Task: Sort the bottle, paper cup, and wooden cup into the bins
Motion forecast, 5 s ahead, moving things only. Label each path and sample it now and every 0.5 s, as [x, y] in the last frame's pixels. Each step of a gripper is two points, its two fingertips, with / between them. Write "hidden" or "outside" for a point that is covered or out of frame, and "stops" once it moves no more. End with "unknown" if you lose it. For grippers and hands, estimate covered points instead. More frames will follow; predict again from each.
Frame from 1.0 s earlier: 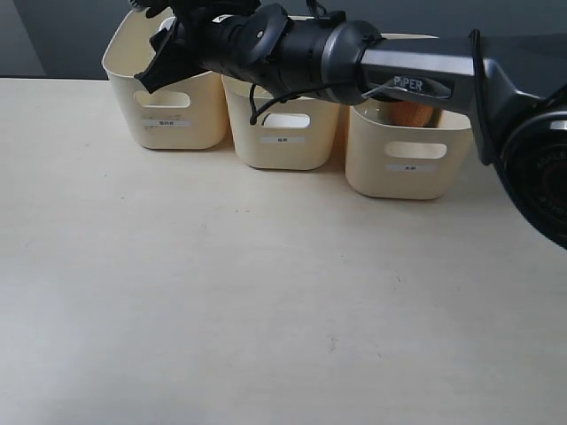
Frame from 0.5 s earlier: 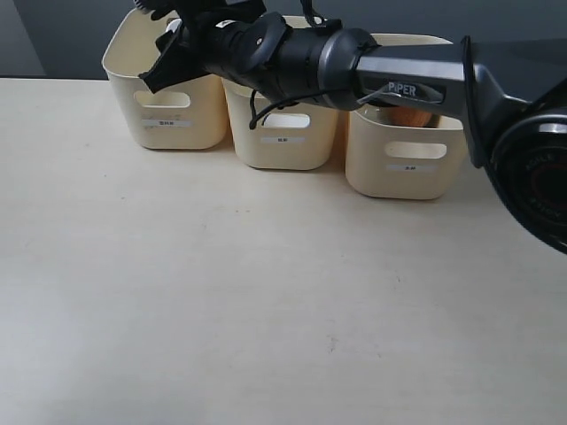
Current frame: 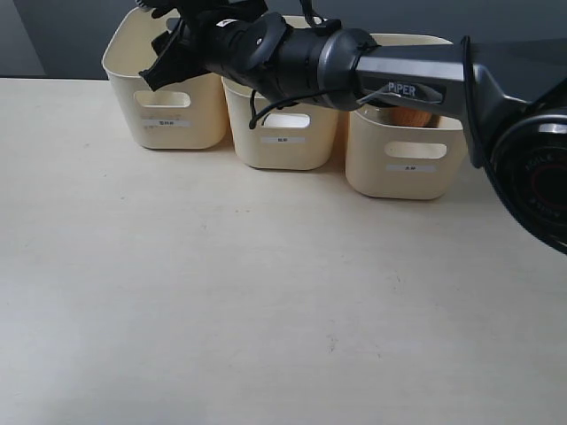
robot's right gripper: [159, 46]/[195, 19] [160, 44]/[197, 16] [150, 22]/[163, 13] [156, 1]/[156, 1] outside outside outside outside outside stops

